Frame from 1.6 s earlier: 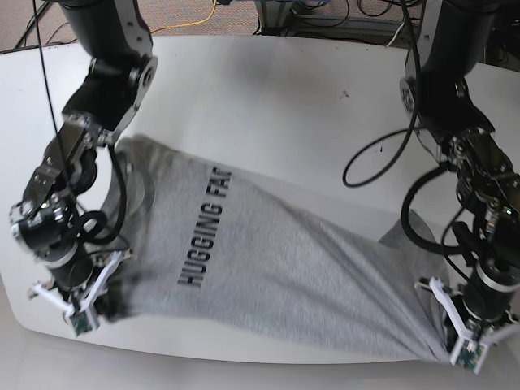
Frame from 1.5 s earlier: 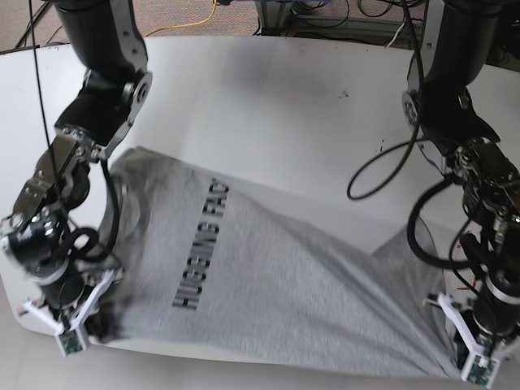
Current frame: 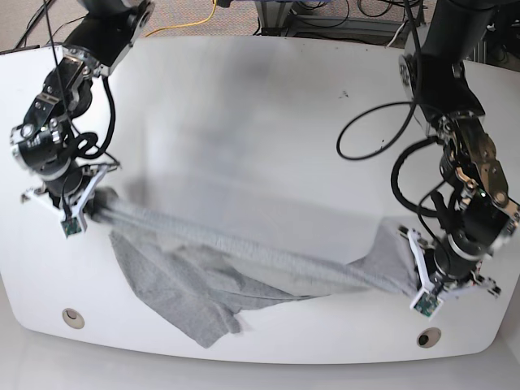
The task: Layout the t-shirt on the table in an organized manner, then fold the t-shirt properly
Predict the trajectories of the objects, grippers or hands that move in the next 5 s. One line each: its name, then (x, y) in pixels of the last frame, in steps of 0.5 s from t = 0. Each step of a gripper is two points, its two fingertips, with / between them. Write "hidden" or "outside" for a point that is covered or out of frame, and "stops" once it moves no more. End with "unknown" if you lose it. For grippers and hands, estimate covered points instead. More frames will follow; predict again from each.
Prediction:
gray t-shirt: (236, 270) (241, 227) (250, 189) (264, 171) (263, 174) (264, 190) (277, 290) (250, 334) (254, 320) (235, 241) (260, 192)
robot's left gripper: (429, 314)/(427, 313) (411, 190)/(409, 189) (429, 130)/(428, 129) (443, 99)/(442, 98) (447, 124)/(446, 123) (468, 224)/(467, 223) (487, 385)/(485, 385) outside (449, 388)/(447, 388) (430, 256)/(429, 255) (459, 175)/(458, 174)
robot's right gripper: (85, 223)/(84, 223) (109, 140)/(108, 141) (116, 116)/(115, 116) (120, 99)/(119, 100) (123, 89)/(121, 90) (116, 147)/(115, 147) (67, 299)/(65, 300) (23, 364)/(21, 364) (45, 268)/(44, 269) (104, 149)/(103, 150) (125, 108)/(124, 108)

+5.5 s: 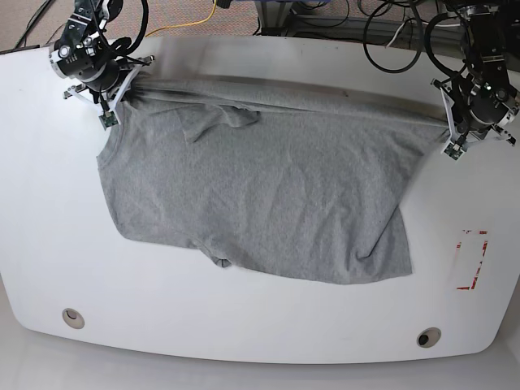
gray t-shirt: (263, 176) (263, 181) (269, 190) (283, 188) (289, 176) (289, 172) (287, 167) (285, 161) (288, 157) stops
robot's left gripper: (462, 129)/(460, 128) (456, 134)/(455, 133) (507, 252)/(506, 252) (490, 221)/(489, 221) (486, 140)/(485, 139) (481, 134)/(480, 133) (475, 131)/(474, 130) stops
robot's right gripper: (125, 98)/(124, 98) (124, 93)/(123, 93) (131, 104)/(130, 104) (126, 101)/(125, 101) (121, 96)/(120, 96) (117, 98)/(116, 98) (116, 83)/(115, 83) (120, 69)/(119, 69) (137, 53)/(136, 54) (156, 45)/(122, 56) (131, 94)/(91, 100)

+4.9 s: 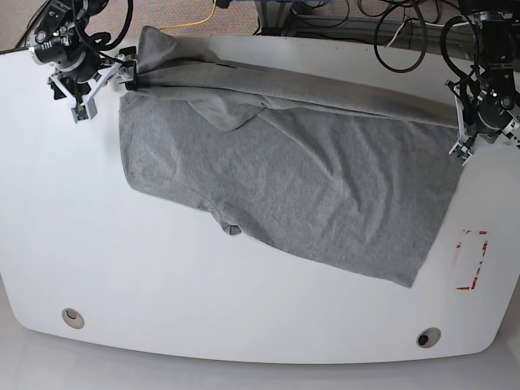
gray t-shirt: (289, 158) (291, 152) (291, 149) (291, 149) (291, 149) (289, 151) (282, 162) (275, 172) stops
robot's left gripper: (474, 130)/(473, 129) (477, 131)/(476, 130) (477, 130)/(476, 129) (474, 130)/(473, 129) (474, 130)/(473, 129) (474, 130)/(473, 129) (469, 128)/(468, 127) (447, 131)/(446, 130) (424, 127)/(423, 127) (428, 147)/(426, 146) (437, 150)/(435, 148)
robot's right gripper: (131, 89)/(91, 96) (137, 76)/(98, 82) (137, 78)/(98, 85) (139, 126)/(102, 128) (153, 131)/(117, 135) (163, 142)/(144, 144) (133, 161)/(131, 162) (129, 190)/(127, 191) (145, 199)/(131, 206) (137, 207)/(122, 213) (127, 181)/(90, 194)

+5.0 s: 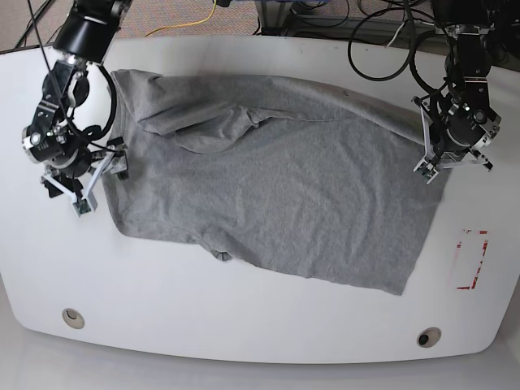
gray t-shirt: (274, 175) (271, 176) (271, 175) (271, 175) (271, 175) (271, 175) (271, 174) (269, 175) (266, 178) stops
robot's left gripper: (437, 150)/(435, 148) (442, 142)/(440, 140) (441, 142)/(440, 140) (440, 142)/(439, 141) (440, 142)/(439, 140) (440, 142)/(438, 140) (427, 150)/(426, 149) (438, 163)/(437, 161) (441, 186)/(440, 185) (426, 185)/(425, 184) (427, 186)/(426, 185)
robot's right gripper: (127, 181)/(90, 194) (168, 137)/(124, 151) (169, 121)/(126, 134) (183, 115)/(143, 126) (174, 121)/(147, 128) (160, 122)/(158, 122) (157, 102)/(155, 103) (158, 95)/(156, 96) (143, 99)/(142, 100) (138, 115)/(136, 115) (138, 114)/(136, 115)

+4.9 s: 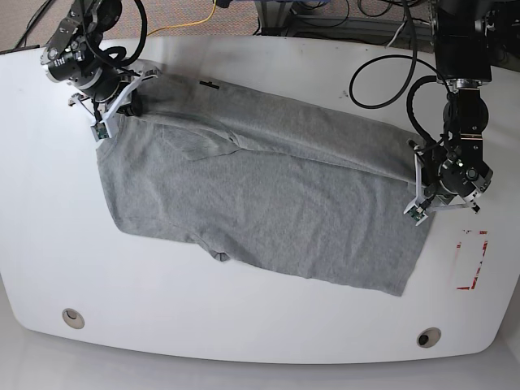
robot's left gripper: (428, 186)/(426, 185) (430, 187)/(421, 178) (441, 209)/(419, 187) (456, 233)/(433, 212) (464, 230)/(442, 208) (470, 193)/(446, 175) (478, 197)/(452, 181) (473, 197)/(447, 182) (474, 197)/(448, 182) (474, 193)/(448, 179) (460, 182)/(436, 169)
robot's right gripper: (138, 114)/(136, 115) (137, 116)/(135, 116) (148, 110)/(117, 117) (147, 106)/(116, 114) (147, 106)/(116, 114) (144, 102)/(113, 110) (107, 97)/(76, 101) (126, 83)/(96, 84) (136, 88)/(108, 88) (124, 90)/(121, 89) (124, 90)/(122, 89)

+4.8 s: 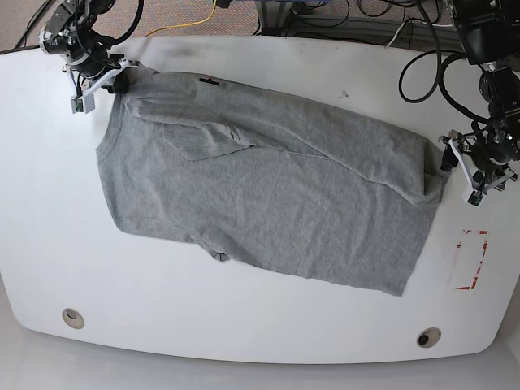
gray t-shirt: (267, 181) (266, 181) (265, 181) (275, 167) (292, 149) (318, 129) (318, 126) (318, 126) (318, 126) (318, 126) (311, 130)
robot's left gripper: (471, 184)/(446, 172) (458, 180)/(433, 168) (442, 180)/(421, 168) (433, 167)/(431, 166) (462, 128)/(460, 127) (463, 101)/(461, 100) (462, 99)/(461, 98) (463, 100)/(461, 99) (464, 101)/(462, 99) (463, 101)/(462, 100) (463, 105)/(461, 104)
robot's right gripper: (124, 89)/(121, 89) (124, 89)/(121, 89) (123, 86)/(120, 86) (114, 85)/(112, 85) (87, 82)/(86, 82) (88, 65)/(87, 65) (149, 62)/(108, 67) (166, 56)/(127, 62) (190, 54)/(151, 61) (198, 54)/(175, 59) (170, 63)/(167, 64)

